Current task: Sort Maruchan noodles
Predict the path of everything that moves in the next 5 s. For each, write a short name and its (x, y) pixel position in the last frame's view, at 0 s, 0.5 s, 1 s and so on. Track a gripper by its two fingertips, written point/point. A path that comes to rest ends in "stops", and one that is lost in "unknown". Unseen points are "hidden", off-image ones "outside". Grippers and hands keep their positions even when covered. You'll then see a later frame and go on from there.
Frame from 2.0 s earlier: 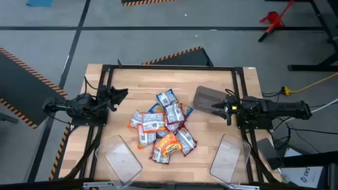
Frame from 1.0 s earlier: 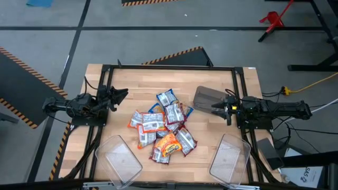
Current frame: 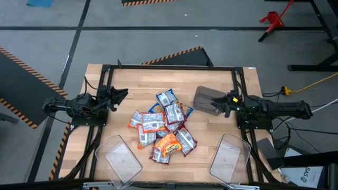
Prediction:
dark red noodle packet: (174, 113) (174, 113) (174, 113) (174, 113) (174, 113) (177, 111) (185, 104) hidden hidden hidden hidden
robot's right gripper: (211, 103)/(211, 100) (198, 117)/(198, 109) (182, 127)/(183, 115) (180, 121)/(183, 113) (182, 120)/(184, 116) (182, 118)/(182, 118) (186, 106)/(186, 106) (212, 86)/(212, 86) (223, 92)/(223, 92) (224, 98)/(224, 98) (226, 97)/(226, 97)

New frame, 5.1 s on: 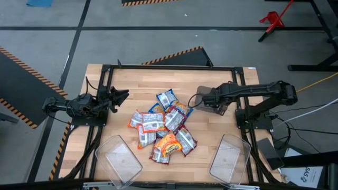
dark red noodle packet: (185, 140) (185, 140) (185, 140) (185, 140) (185, 140) (185, 140) (184, 140) (186, 137) (190, 132) (193, 128) (202, 108)
robot's right gripper: (226, 98)/(226, 98) (216, 96)/(216, 96) (205, 95)/(206, 92) (192, 115)/(192, 109) (199, 144)/(199, 137) (196, 149)/(197, 137) (192, 147)/(194, 135) (193, 141)/(193, 140) (196, 140)/(196, 140) (200, 129)/(200, 129) (210, 104)/(210, 104)

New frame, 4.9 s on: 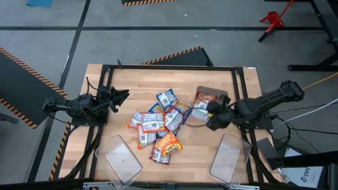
dark red noodle packet: (201, 111) (208, 96) (207, 98) stops
robot's right gripper: (208, 109)/(208, 109) (215, 92)/(215, 92) (211, 95)/(211, 95) (212, 95)/(213, 94) (210, 93)/(213, 88) (199, 92)/(202, 87) (190, 123)/(189, 116) (185, 125)/(184, 115) (184, 123)/(184, 113) (182, 121)/(182, 115) (181, 119)/(181, 119)

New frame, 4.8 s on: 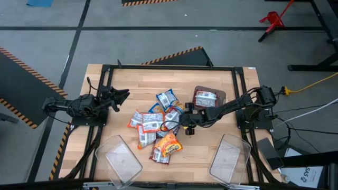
dark red noodle packet: (173, 119) (175, 116) (185, 107) (198, 94) (204, 88) (207, 87) (217, 87) (223, 87) (222, 89) (219, 90) (215, 93)
robot's right gripper: (181, 119)/(181, 117) (181, 117)/(181, 117) (193, 101)/(193, 101) (204, 89)/(204, 89) (206, 83)/(206, 83) (210, 86)/(210, 86) (224, 84)/(224, 84) (229, 85)/(229, 85) (227, 89)/(227, 89) (225, 94)/(225, 94) (219, 97)/(220, 97)

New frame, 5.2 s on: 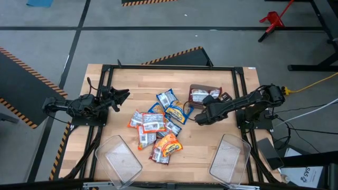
orange noodle packet: (168, 145) (168, 145) (168, 145) (168, 145) (168, 145) (168, 144) (167, 144) (175, 136) (203, 140) (227, 145) (231, 148)
robot's right gripper: (215, 100)/(216, 100) (211, 102)/(217, 96) (181, 124)/(182, 115) (183, 148)/(183, 139) (180, 152)/(180, 143) (177, 148)/(178, 140) (177, 145)/(177, 145) (180, 138)/(180, 138) (209, 144)/(209, 144) (237, 149)/(237, 149) (237, 156)/(237, 156)

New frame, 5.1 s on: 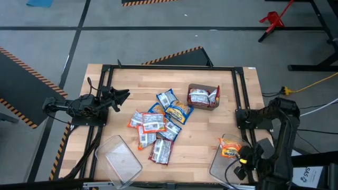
robot's right gripper: (236, 156)/(236, 156) (237, 160)/(237, 160) (238, 161)/(238, 161) (235, 163)/(238, 159) (218, 164)/(221, 157) (182, 138)/(183, 127) (165, 120)/(166, 109) (162, 121)/(163, 111) (163, 117)/(163, 116) (162, 117)/(162, 117) (165, 125)/(165, 125)

